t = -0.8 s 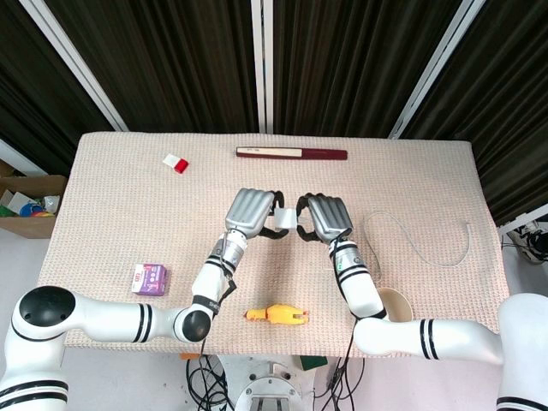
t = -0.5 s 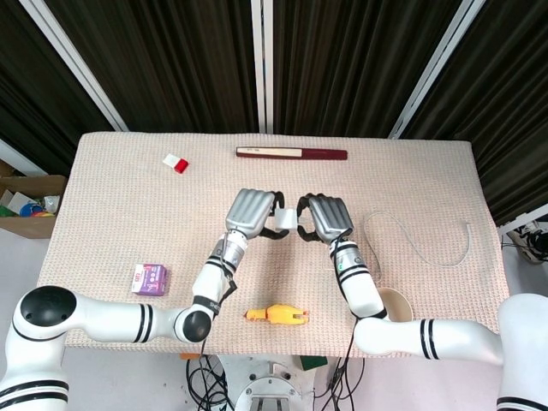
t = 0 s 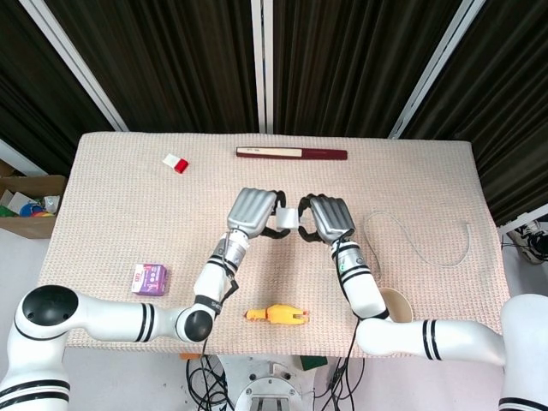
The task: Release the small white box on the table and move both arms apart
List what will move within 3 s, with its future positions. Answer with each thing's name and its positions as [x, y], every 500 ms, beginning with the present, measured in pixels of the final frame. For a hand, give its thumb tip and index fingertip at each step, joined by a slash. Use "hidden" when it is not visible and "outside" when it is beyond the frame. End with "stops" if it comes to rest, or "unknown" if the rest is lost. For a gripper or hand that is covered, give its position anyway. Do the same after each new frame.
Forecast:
small white charger box: [287, 218] [286, 219] [281, 217] [266, 210] [238, 199] [231, 195] [231, 195]
left robot hand: [289, 230]/[283, 206] [287, 231]/[282, 207] [282, 229]/[277, 205] [267, 222]/[262, 199] [235, 213]/[236, 184] [184, 210]/[189, 171] [128, 208]/[129, 166]
right robot hand: [301, 228]/[301, 215] [301, 226]/[301, 215] [306, 226]/[307, 216] [317, 226]/[319, 217] [321, 221]/[322, 207] [336, 214]/[338, 183] [366, 209]/[370, 163]

